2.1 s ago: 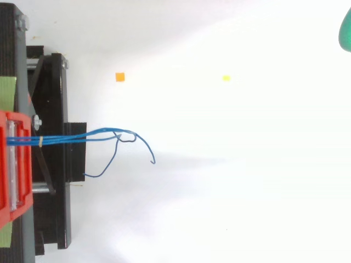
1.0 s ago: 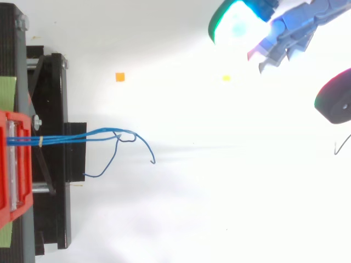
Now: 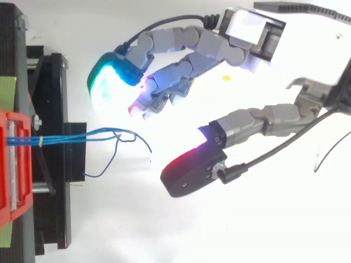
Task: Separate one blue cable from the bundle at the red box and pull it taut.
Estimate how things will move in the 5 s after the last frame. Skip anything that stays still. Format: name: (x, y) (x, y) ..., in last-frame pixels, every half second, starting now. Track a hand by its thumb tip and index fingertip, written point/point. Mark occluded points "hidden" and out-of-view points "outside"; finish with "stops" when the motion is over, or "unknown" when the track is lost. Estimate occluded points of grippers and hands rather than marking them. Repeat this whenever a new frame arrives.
robot hand: (154, 171)/(100, 114) (142, 168)/(97, 120) (130, 162)/(88, 124) (123, 160)/(79, 126) (119, 173)/(71, 142) (117, 173)/(68, 149) (116, 160)/(71, 143) (114, 153)/(69, 139) (118, 165)/(71, 156) (111, 168)/(70, 164) (101, 163)/(66, 165)

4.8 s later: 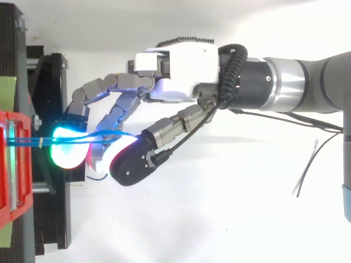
blue cable: (90, 135) (90, 135) (93, 134) (95, 134) (94, 137) (94, 138) (91, 139) (91, 140) (94, 142) (95, 145) (96, 146)
banded bundle of blue cables: (84, 142) (84, 142) (86, 141) (87, 140) (87, 144) (87, 147) (85, 147) (84, 146) (85, 149) (83, 153) (80, 160)
robot hand: (104, 169)/(67, 168) (95, 155)/(65, 162) (87, 153)/(66, 166) (79, 150)/(66, 170) (77, 157)/(68, 175) (76, 152)/(70, 177) (78, 159)/(68, 171) (81, 160)/(70, 167) (83, 163)/(73, 168) (84, 175)/(74, 171) (93, 190)/(78, 175)

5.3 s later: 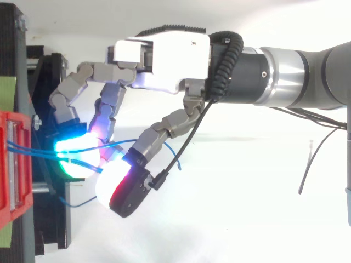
blue cable: (99, 147) (99, 148) (98, 148) (99, 147) (99, 147) (97, 151) (91, 152) (90, 156) (92, 159) (98, 162) (104, 165)
banded bundle of blue cables: (78, 164) (84, 167) (83, 169) (81, 174) (80, 179) (78, 179) (78, 179) (78, 180) stops
robot hand: (100, 200)/(81, 177) (89, 188)/(76, 179) (86, 187)/(76, 178) (94, 195)/(78, 178) (99, 196)/(78, 177) (80, 169)/(69, 177) (74, 167)/(72, 175) (75, 170)/(73, 178) (87, 173)/(86, 179) (106, 174)/(107, 181) (123, 177)/(125, 184)

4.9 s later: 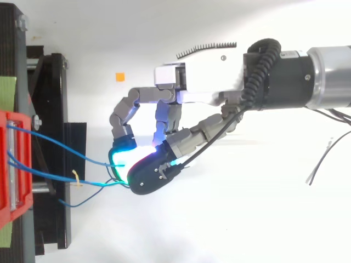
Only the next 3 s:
blue cable: (104, 164) (105, 169) (116, 161) (126, 148) (126, 153) stops
robot hand: (123, 175)/(126, 182) (124, 182)/(124, 192) (150, 173)/(149, 185) (170, 166)/(170, 176) (169, 171)/(169, 181) stops

